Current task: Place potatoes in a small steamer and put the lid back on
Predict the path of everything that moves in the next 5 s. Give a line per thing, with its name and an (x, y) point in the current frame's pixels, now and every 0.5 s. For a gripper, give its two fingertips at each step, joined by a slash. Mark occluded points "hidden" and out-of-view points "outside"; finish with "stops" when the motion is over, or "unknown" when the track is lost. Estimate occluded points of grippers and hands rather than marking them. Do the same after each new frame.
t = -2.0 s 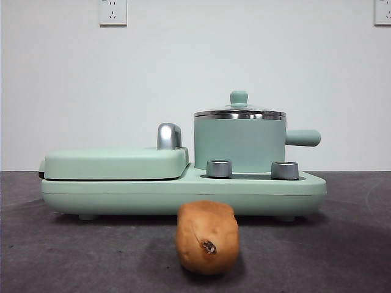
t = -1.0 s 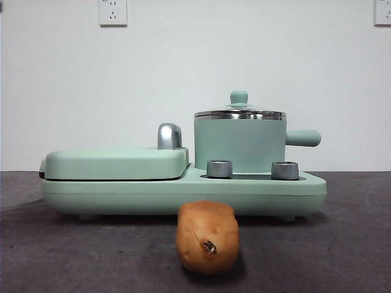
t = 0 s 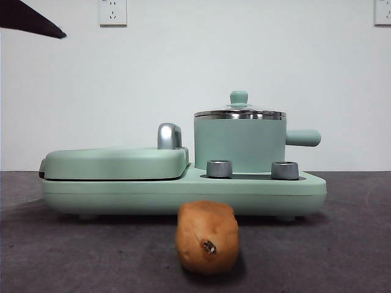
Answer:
glass lid with green knob: (239, 107) (239, 107) (239, 107) (239, 107) (239, 107) (239, 107) (240, 106) (241, 106) (232, 88) (192, 31) (141, 14)
left gripper: (66, 36)/(104, 0) (120, 37)/(160, 0) (178, 47)/(224, 9) (217, 82)/(261, 62) (222, 92)/(264, 80) (224, 106)/(265, 100) (231, 103)/(252, 101) (232, 103)/(252, 101) (223, 78)/(244, 76) (194, 17)/(215, 16) outside

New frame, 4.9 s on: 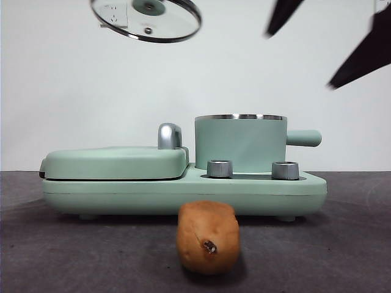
glass lid with green knob: (146, 15) (103, 5) (63, 1) (60, 0) (58, 0) (58, 0) (59, 0) (96, 17) (180, 59) (228, 71) (236, 102)
orange-brown potato: (207, 237) (207, 237) (207, 234) (211, 162) (231, 85) (245, 112) hidden hidden hidden hidden hidden
left gripper: outside outside outside outside outside outside outside outside (169, 42)/(195, 41) (217, 59)/(239, 57) (228, 96)/(247, 94)
right gripper: (268, 35)/(329, 87) (180, 134)/(264, 171) (155, 216)/(244, 226) (176, 163)/(238, 159) (210, 92)/(251, 84) (229, 112)/(258, 109) (221, 116)/(262, 117) (241, 43)/(288, 50) outside outside outside

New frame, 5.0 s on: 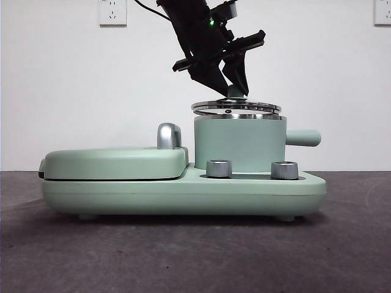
glass lid with green knob: (236, 104) (242, 104) (240, 106) (239, 106) (239, 106) (241, 94) (241, 101) (241, 106) (241, 107) (240, 107) (236, 106)
left gripper: (228, 97)/(247, 96) (233, 97)/(253, 95) (232, 100)/(252, 99) (231, 101)/(251, 100) (231, 100)/(252, 100) (232, 85)/(252, 84) (232, 94)/(252, 93) (232, 101)/(251, 99) (231, 102)/(251, 101) (230, 103)/(250, 101) (227, 100)/(247, 100)

